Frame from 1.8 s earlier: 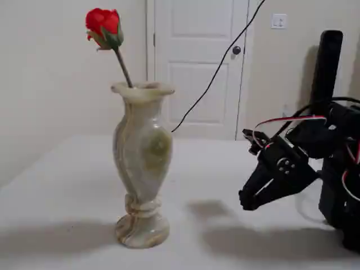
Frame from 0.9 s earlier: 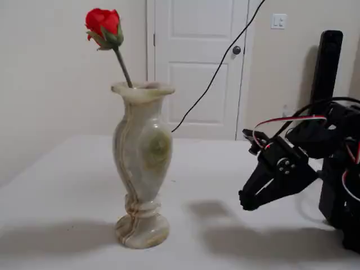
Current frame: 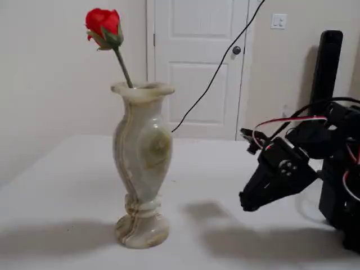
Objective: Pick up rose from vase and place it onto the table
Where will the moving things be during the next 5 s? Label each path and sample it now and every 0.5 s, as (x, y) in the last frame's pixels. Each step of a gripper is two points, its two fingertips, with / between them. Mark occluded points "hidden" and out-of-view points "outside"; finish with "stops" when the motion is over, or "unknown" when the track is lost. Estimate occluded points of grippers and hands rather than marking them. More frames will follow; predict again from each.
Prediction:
red rose with green stem: (124, 80) (124, 80) (124, 80) (124, 80) (129, 83) (138, 59) (182, 37) (232, 48) (224, 106) (208, 133) (192, 160)
gripper: (244, 209)/(244, 209) (251, 183)/(251, 183) (218, 55)/(221, 51) (146, 42)/(141, 36) (116, 60)/(107, 57) (117, 44)/(117, 44) outside (207, 11)/(207, 11) (203, 83)/(203, 83) (179, 114)/(179, 114) (163, 155)/(162, 157)

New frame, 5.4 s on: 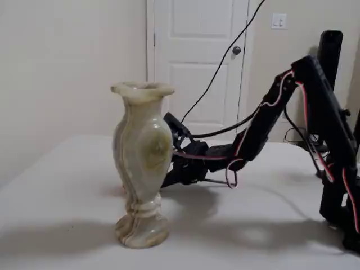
gripper: (156, 165)/(145, 181) (157, 163)/(141, 181) (159, 153)/(143, 158) (167, 149)/(155, 144) (197, 141)/(197, 140) (227, 111)/(227, 111) (243, 147)/(243, 147) (251, 201)/(251, 201) stops

